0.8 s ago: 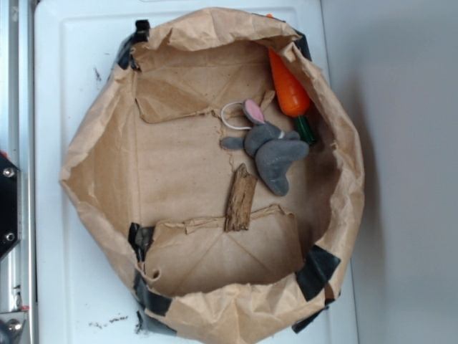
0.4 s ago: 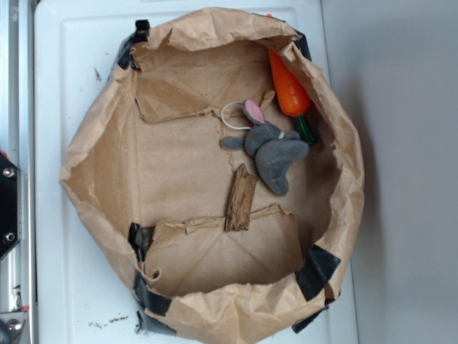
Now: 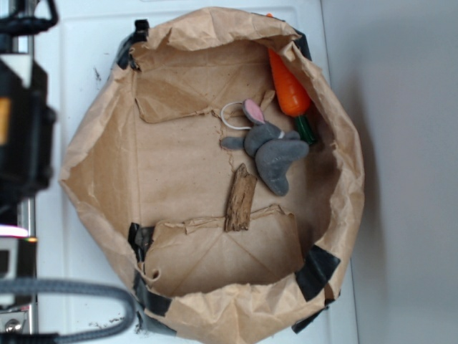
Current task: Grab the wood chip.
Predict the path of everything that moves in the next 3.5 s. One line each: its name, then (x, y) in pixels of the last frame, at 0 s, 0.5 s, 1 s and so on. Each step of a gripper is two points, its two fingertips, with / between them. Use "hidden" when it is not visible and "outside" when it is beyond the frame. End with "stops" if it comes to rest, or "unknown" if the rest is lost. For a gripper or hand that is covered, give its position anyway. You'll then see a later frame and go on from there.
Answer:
black robot gripper: outside outside (249, 118)/(253, 206) (258, 118)/(261, 205) (252, 117)/(255, 194) (245, 123)/(244, 190) (248, 176)/(242, 234) (246, 192)/(232, 251)

